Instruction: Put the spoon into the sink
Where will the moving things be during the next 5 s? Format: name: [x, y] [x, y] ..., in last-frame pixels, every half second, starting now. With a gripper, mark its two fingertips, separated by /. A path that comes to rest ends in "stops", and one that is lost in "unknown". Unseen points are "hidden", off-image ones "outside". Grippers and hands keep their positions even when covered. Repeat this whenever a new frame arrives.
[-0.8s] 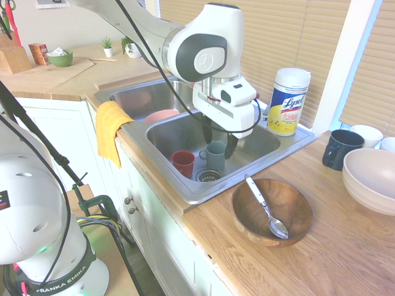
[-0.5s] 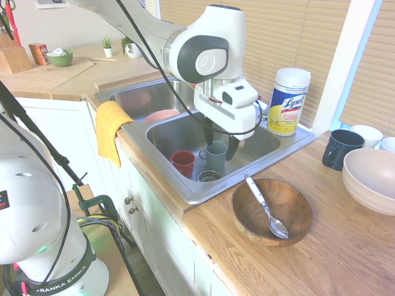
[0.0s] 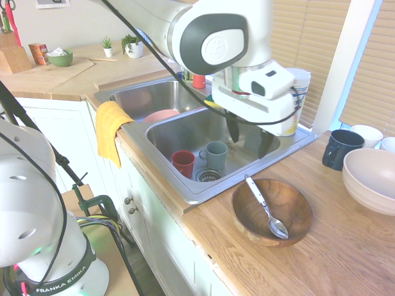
metal spoon with white handle: [268, 209] [268, 209] [268, 209] [268, 209] [268, 209] [268, 209] [268, 209] [268, 209] [264, 206] [259, 200] [255, 164]
gripper: [260, 156]/[237, 141] [272, 184]/[245, 162] [299, 201]/[262, 186] [293, 204]/[254, 201] [288, 195]/[251, 196] [281, 199]/[246, 201] [281, 203]/[246, 205] [274, 204]/[253, 205] [266, 203]/[261, 203] [266, 197]/[266, 197] [266, 165]/[265, 165]

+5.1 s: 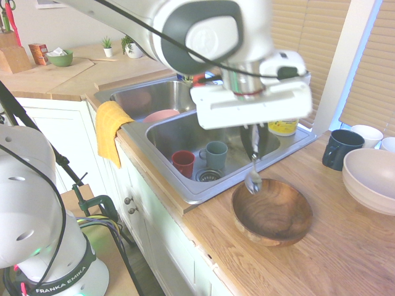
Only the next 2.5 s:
metal spoon with white handle: [254, 160] [207, 126] [211, 123] [222, 149] [229, 164] [230, 168]
gripper: [262, 157]/[261, 157] [214, 124]/[214, 124] [218, 123]/[217, 123] [229, 148]/[228, 148] [235, 167]/[235, 167] [236, 172]/[235, 172]

